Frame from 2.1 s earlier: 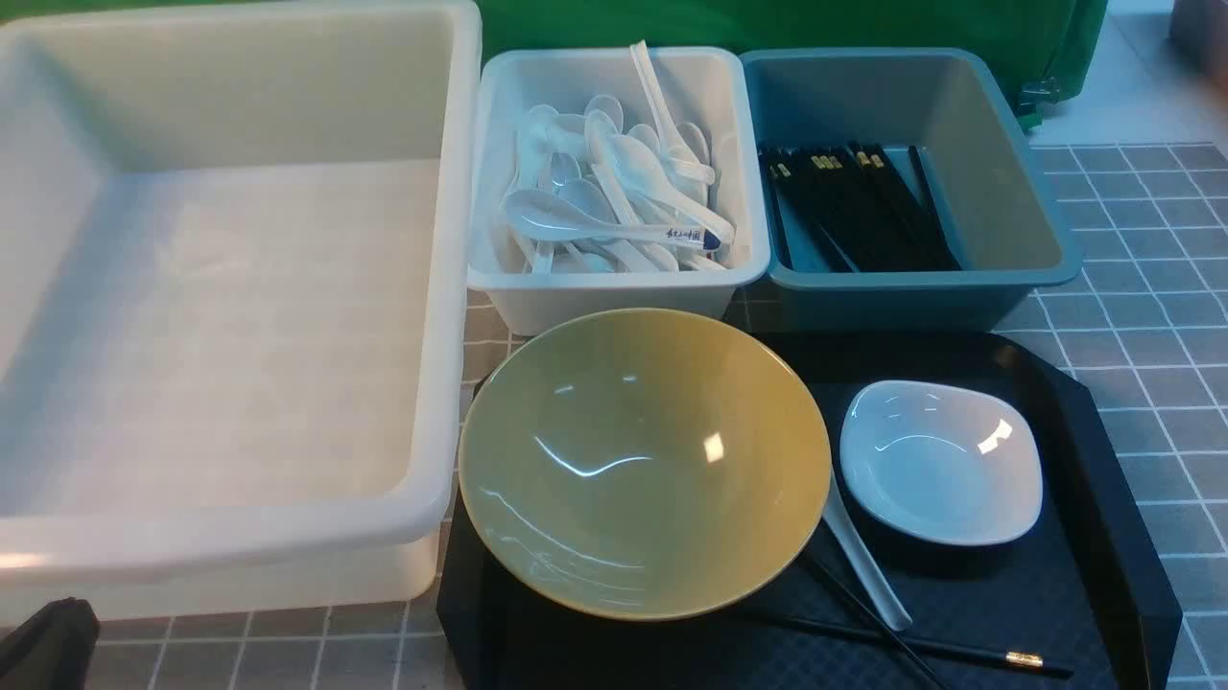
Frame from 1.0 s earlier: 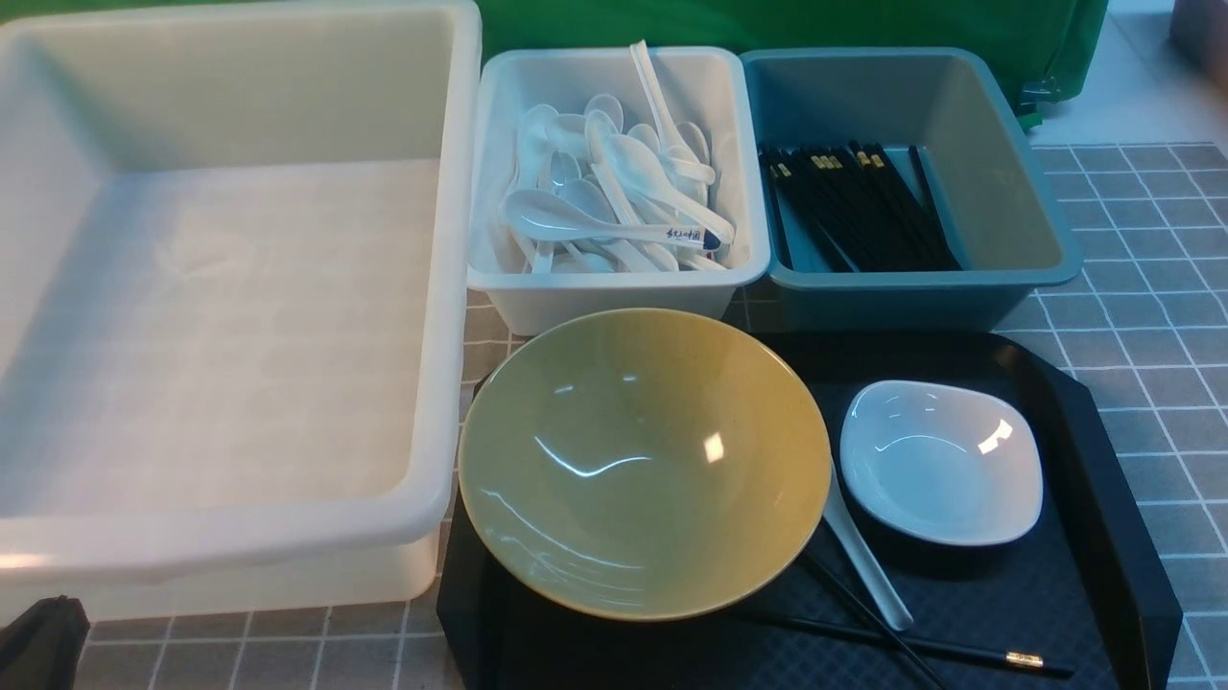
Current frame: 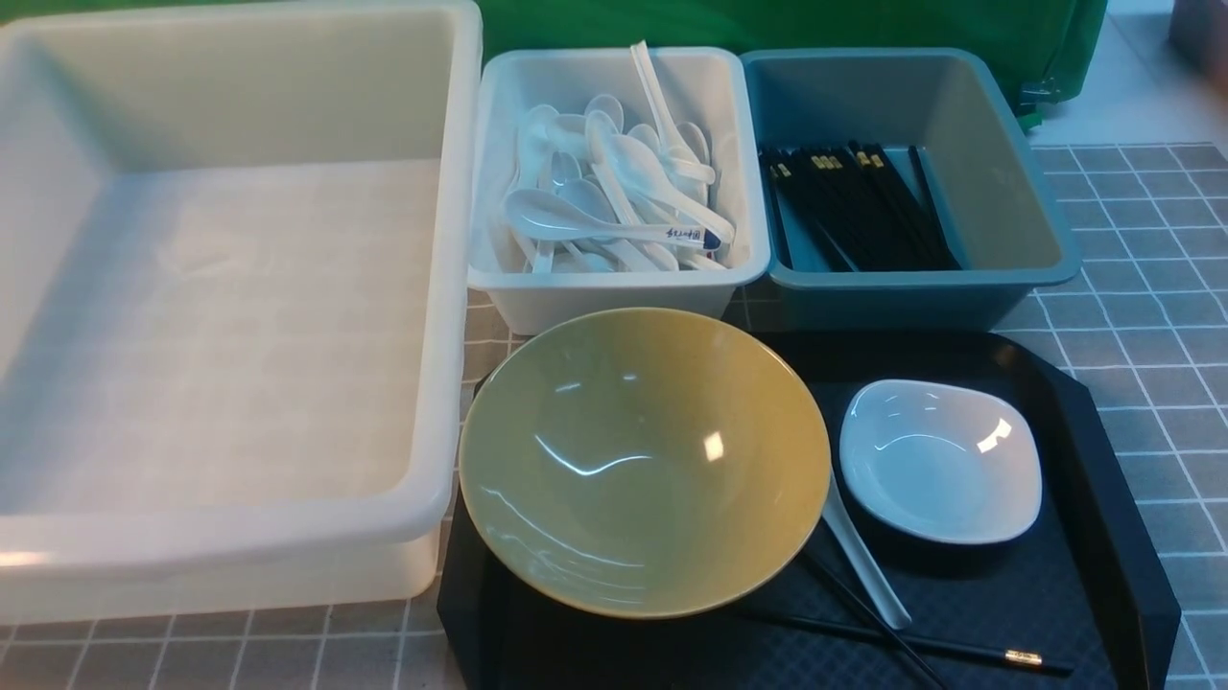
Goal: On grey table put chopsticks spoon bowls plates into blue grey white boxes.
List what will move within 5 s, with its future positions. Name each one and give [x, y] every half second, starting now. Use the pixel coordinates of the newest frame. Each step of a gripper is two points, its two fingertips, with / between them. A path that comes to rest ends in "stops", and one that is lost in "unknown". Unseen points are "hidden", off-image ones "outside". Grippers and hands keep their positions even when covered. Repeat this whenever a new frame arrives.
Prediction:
large yellow bowl: [645, 464] [645, 464] [665, 468] [699, 475] [719, 479] [722, 469] [431, 261] [174, 228] [102, 342] [76, 361] [74, 371]
robot's left gripper: outside [399, 192]/[399, 192] [749, 427]/[749, 427] [828, 448]/[830, 449] [585, 358]/[639, 394] [625, 398]/[633, 403] [461, 88]/[462, 88] [0, 251]/[8, 250] outside/[10, 234] [65, 378]/[75, 375] [46, 403]/[51, 402]
robot's right gripper: outside outside outside outside outside outside [1225, 542]/outside [1220, 540]/[1226, 538] [1218, 539]/[1224, 538] [1217, 539]/[1224, 537] [1196, 554]/[1204, 552]

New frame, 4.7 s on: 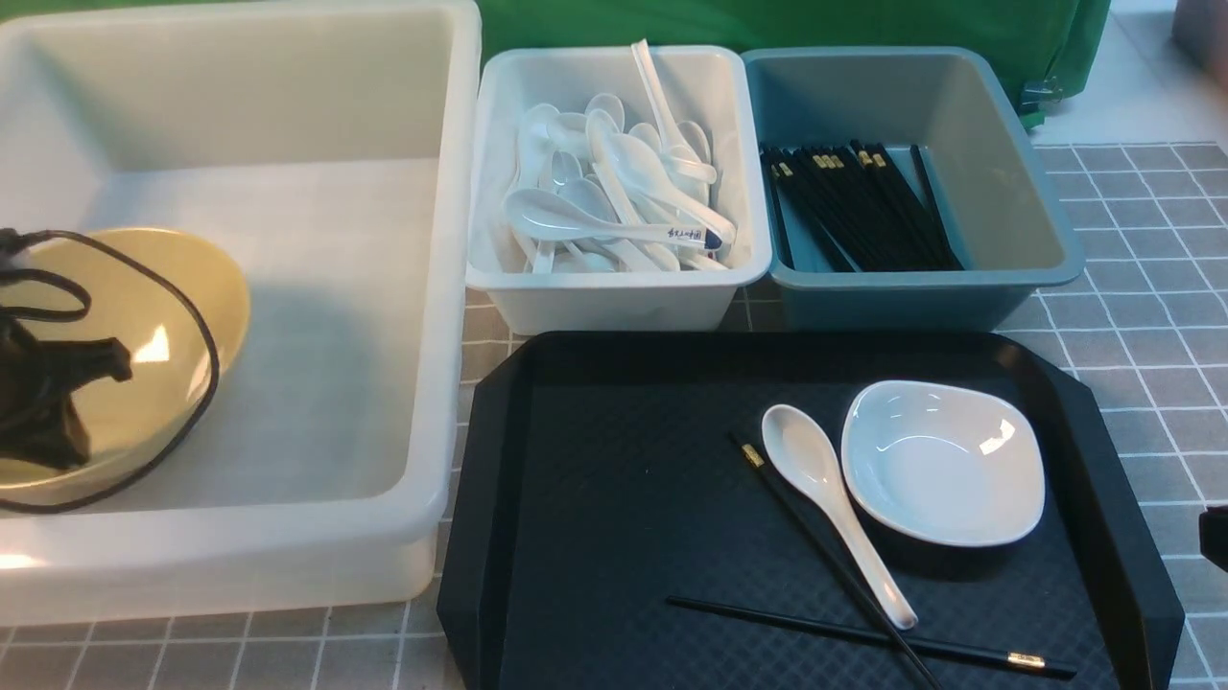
small white dish: [942, 462] [942, 462] [933, 468] [911, 412] [611, 303] [318, 336] [327, 378] [314, 410] stops
white soup spoon: [835, 506] [834, 506] [831, 507] [821, 507] [817, 504] [826, 502] [810, 507] [806, 511] [799, 456] [705, 305] [630, 201]
black chopstick with gold band: [838, 565] [838, 565] [836, 565] [828, 568] [814, 573] stops
robot's left gripper: [75, 442]/[80, 441] [190, 161]/[195, 160] [167, 448]/[173, 450] outside outside outside stops
robot's right gripper: [1215, 539]/[1222, 537] [1109, 565]/[1151, 555] [987, 484]/[1062, 491] [995, 441]/[1006, 440] [625, 146]/[634, 140] [361, 324]/[367, 314] [450, 255]/[506, 195] [803, 492]/[860, 452] [803, 519]/[827, 501] [665, 130]/[677, 120] [675, 66]/[728, 27]

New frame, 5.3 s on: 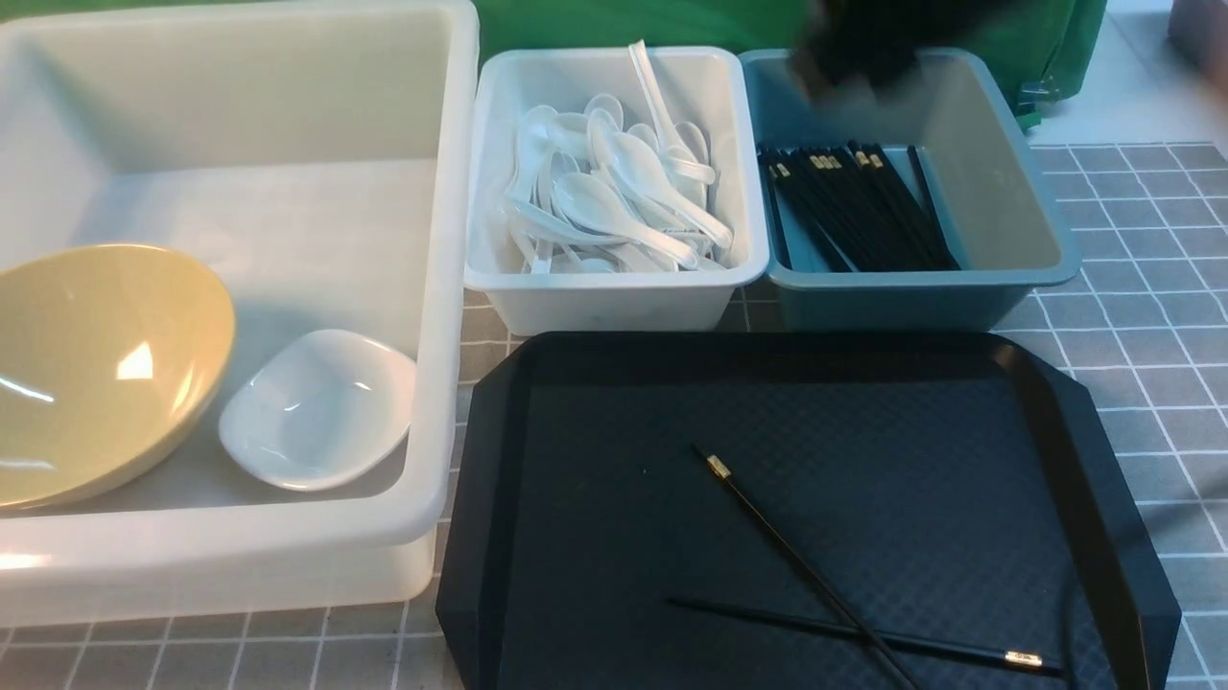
black chopstick with gold band: [812, 573] [812, 573] [787, 586] [747, 281] [865, 136] [812, 203] stops
black chopstick with gold band: [869, 636] [869, 636] [819, 609] [814, 343] [862, 153] [796, 213] stops
robot's right gripper: [802, 96]/[846, 63] [843, 662]/[883, 591] [823, 616]/[828, 606] [777, 264]/[785, 254] [828, 78]/[871, 67] outside outside outside outside outside outside

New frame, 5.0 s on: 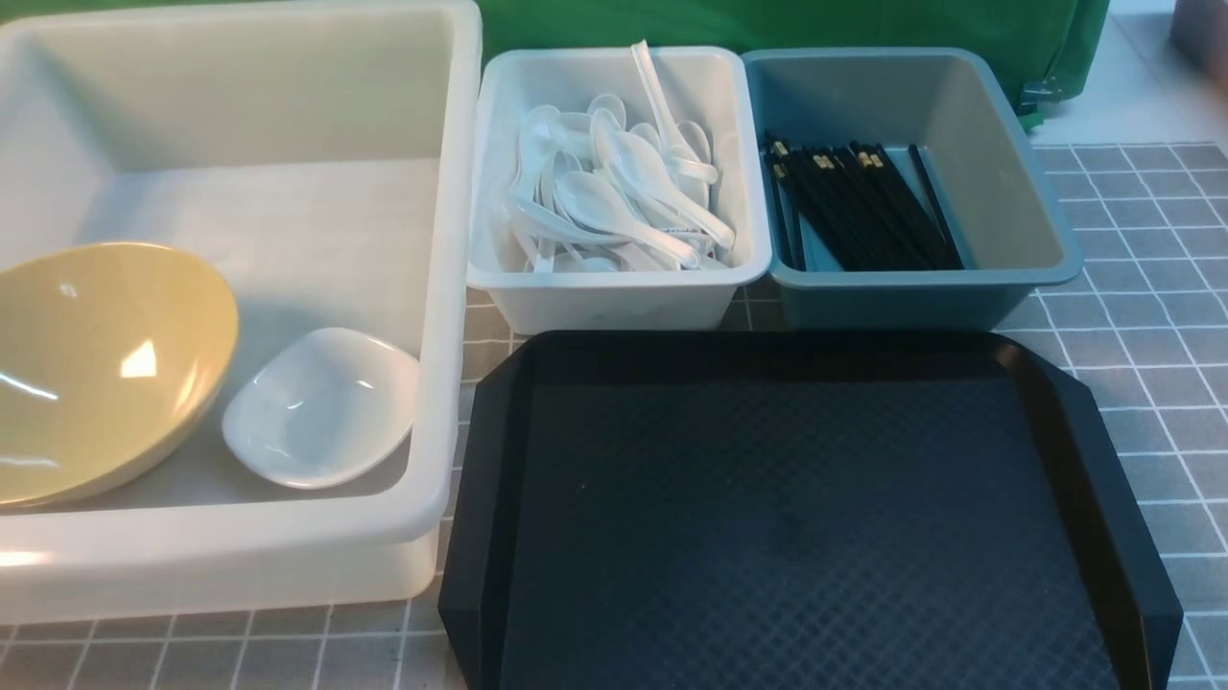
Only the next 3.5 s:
robot's left gripper: outside outside [62, 618]/[65, 618] stops

